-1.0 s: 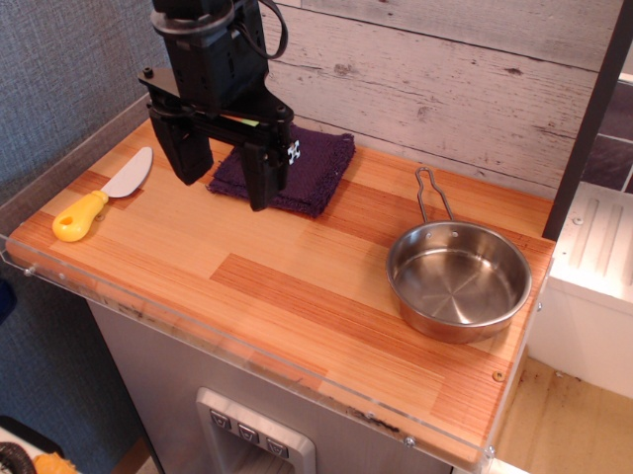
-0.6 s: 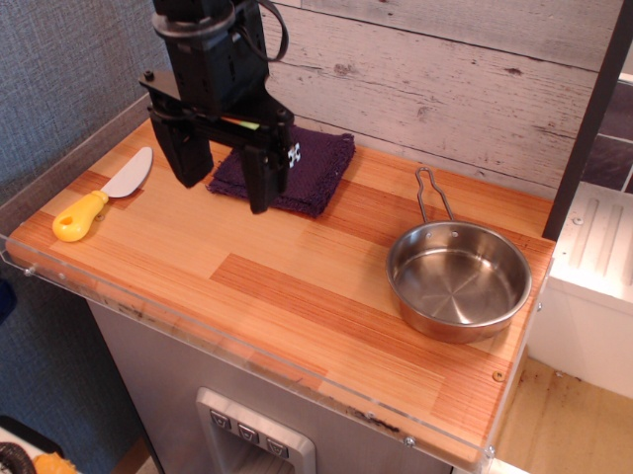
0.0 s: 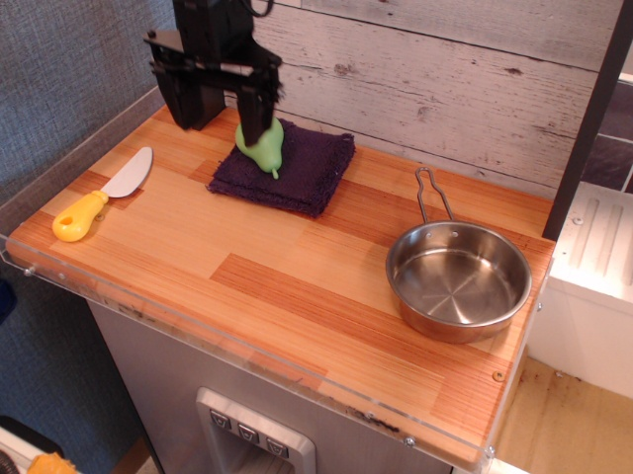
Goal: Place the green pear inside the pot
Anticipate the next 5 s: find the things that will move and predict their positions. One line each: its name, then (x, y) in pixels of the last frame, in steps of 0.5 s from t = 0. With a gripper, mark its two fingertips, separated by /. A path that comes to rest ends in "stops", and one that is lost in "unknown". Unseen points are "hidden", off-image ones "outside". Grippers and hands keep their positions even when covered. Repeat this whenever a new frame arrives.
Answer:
green pear: (260, 142) (260, 142) (260, 142) (260, 143) (258, 145) (280, 122) (381, 151) (432, 215) (448, 251) (462, 262) (477, 273)
black robot gripper: (188, 125)/(253, 141) (185, 112)/(248, 127) (208, 119)/(275, 130) (218, 139)/(276, 150) (228, 146)/(276, 156) (247, 123)/(298, 133) (349, 141)/(400, 162) (400, 199)/(449, 234) (402, 212)/(460, 260) (331, 178)/(397, 216) (261, 144)/(334, 172)

